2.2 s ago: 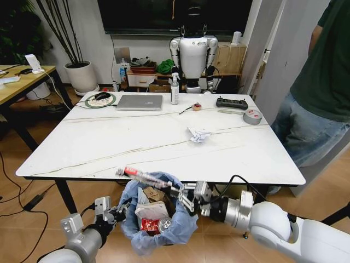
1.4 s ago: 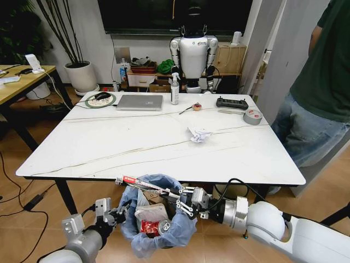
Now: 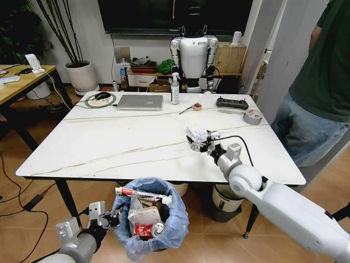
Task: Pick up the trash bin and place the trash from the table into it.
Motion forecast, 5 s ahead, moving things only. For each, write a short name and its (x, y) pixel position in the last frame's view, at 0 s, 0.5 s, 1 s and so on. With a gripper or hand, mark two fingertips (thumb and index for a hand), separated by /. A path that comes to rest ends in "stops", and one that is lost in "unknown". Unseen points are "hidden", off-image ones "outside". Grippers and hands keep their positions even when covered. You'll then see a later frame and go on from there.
crumpled white paper: (199, 135) (200, 135) (199, 135) (197, 135) (195, 134) (193, 134) (192, 135) (183, 140) (154, 164) (131, 195) (133, 202)
human hand: outside outside outside outside outside outside outside outside (322, 73)/(323, 79) (302, 58)/(302, 64) outside
robot's right gripper: (207, 131)/(190, 136) (212, 132)/(195, 136) (210, 132)/(194, 137) (211, 134)/(196, 139) (210, 134)/(195, 139) (207, 135)/(196, 139) (201, 137)/(199, 138) (190, 130)/(190, 130) (160, 160)/(160, 160) (146, 189)/(146, 189) (151, 186)/(146, 196)

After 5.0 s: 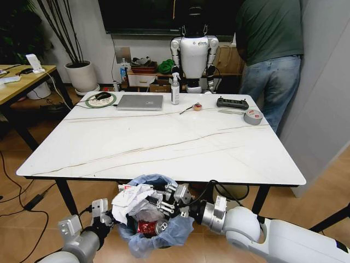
trash bin with blue liner: (154, 214) (153, 214) (152, 214) (152, 213) (152, 214) (153, 215) (152, 214) (151, 212) (149, 212) (147, 215) (144, 218)
long red and white wrapper: (146, 192) (146, 192) (145, 191) (144, 191) (145, 193) (145, 193) (145, 192) (145, 190) (144, 191) (142, 194) (140, 197)
crumpled white paper: (133, 202) (140, 201) (147, 199) (144, 209) (143, 213) (144, 214) (145, 214) (144, 212) (143, 213) (142, 217) (140, 220)
red soda can: (153, 227) (152, 226) (151, 226) (151, 225) (151, 226) (151, 227) (151, 226) (151, 224) (150, 224) (147, 228) (145, 231)
robot's left gripper: (126, 202)/(127, 202) (125, 202)/(125, 202) (124, 202)/(125, 202) (124, 201)/(124, 201) (124, 202)/(125, 202) (123, 204)/(123, 204) (123, 202)/(124, 201) (123, 199)/(124, 199) (120, 207)/(120, 207) (117, 209)/(117, 209) (115, 208)/(116, 208)
robot's right gripper: (151, 186)/(146, 196) (163, 179)/(151, 201) (171, 170)/(158, 192) (175, 178)/(160, 200) (176, 176)/(160, 196) (218, 122)/(197, 130) (282, 142)/(258, 144) (303, 189)/(276, 187) (301, 194)/(274, 192) stops

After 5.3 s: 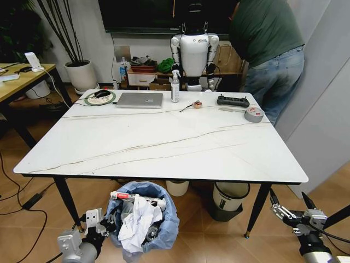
long red and white wrapper: (138, 199) (137, 200) (138, 201) (137, 201) (138, 202) (139, 203) (138, 205) stops
robot's left gripper: (115, 208)/(116, 208) (115, 209)/(116, 209) (115, 209)/(116, 209) (115, 210)/(116, 210) (116, 212)/(116, 212) (117, 213)/(118, 213) (117, 215)/(118, 215) (117, 218)/(117, 218) stops

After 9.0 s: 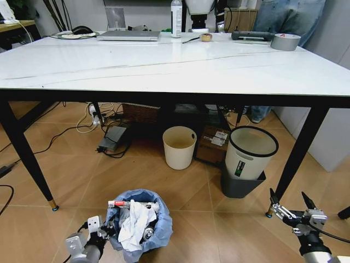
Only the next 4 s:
robot's left gripper: (114, 216)/(114, 216) (113, 218)/(114, 218) (112, 219)/(113, 219) (110, 220)/(115, 218) (104, 221)/(121, 216) (102, 211)/(124, 208) (101, 209)/(123, 206) (103, 188)/(126, 189) (95, 187)/(120, 188)

